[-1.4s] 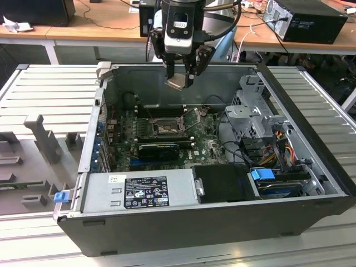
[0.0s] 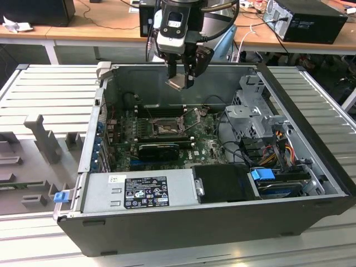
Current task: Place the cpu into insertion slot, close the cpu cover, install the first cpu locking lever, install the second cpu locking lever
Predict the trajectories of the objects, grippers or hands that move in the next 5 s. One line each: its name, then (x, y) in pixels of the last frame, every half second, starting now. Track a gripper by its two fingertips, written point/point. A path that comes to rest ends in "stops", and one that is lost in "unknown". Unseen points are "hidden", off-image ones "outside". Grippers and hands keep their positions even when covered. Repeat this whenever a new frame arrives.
gripper: (188, 89)/(174, 80) (188, 89)/(174, 80) (188, 89)/(175, 80) (188, 90)/(176, 80) (188, 90)/(176, 80) (187, 90)/(177, 80) (187, 91)/(177, 80) (187, 91)/(178, 80) (187, 91)/(179, 80) stops

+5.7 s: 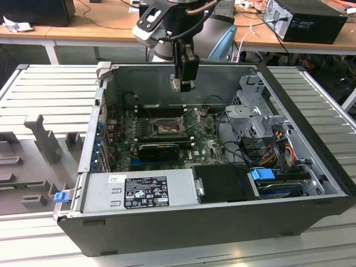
silver CPU chip: (182, 83) (182, 85) (182, 87) (182, 88) (182, 89) (182, 90) (181, 91) (181, 92) stops
gripper: (185, 93)/(181, 81) (185, 95)/(180, 83) (185, 96)/(180, 84) (185, 97)/(180, 85) (184, 98)/(180, 86) (184, 99)/(180, 87) (184, 100)/(180, 88) (184, 100)/(180, 88) stops

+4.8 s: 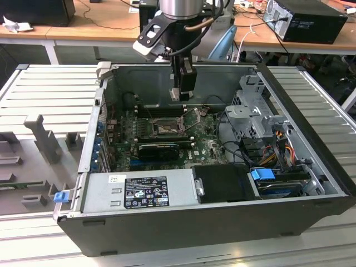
silver CPU chip: (181, 93) (181, 94) (181, 95) (180, 96) (180, 97) (180, 98) (178, 100) (177, 102) stops
gripper: (184, 102)/(180, 91) (184, 103)/(179, 91) (184, 104)/(179, 92) (184, 105)/(179, 93) (183, 106)/(179, 94) (181, 108)/(179, 96) (180, 109)/(178, 97) (178, 111)/(177, 99) stops

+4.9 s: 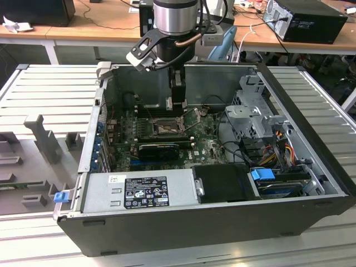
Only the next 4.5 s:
silver CPU chip: (176, 103) (176, 104) (175, 105) (174, 106) (173, 108) (172, 110) (171, 113) (171, 115) (170, 117) (170, 119)
gripper: (177, 112)/(176, 100) (177, 112)/(176, 100) (176, 113)/(175, 101) (175, 115)/(173, 103) (173, 117)/(172, 105) (173, 119)/(172, 107) (173, 121)/(171, 109) (171, 124)/(170, 112) (171, 126)/(169, 114) (170, 127)/(169, 115)

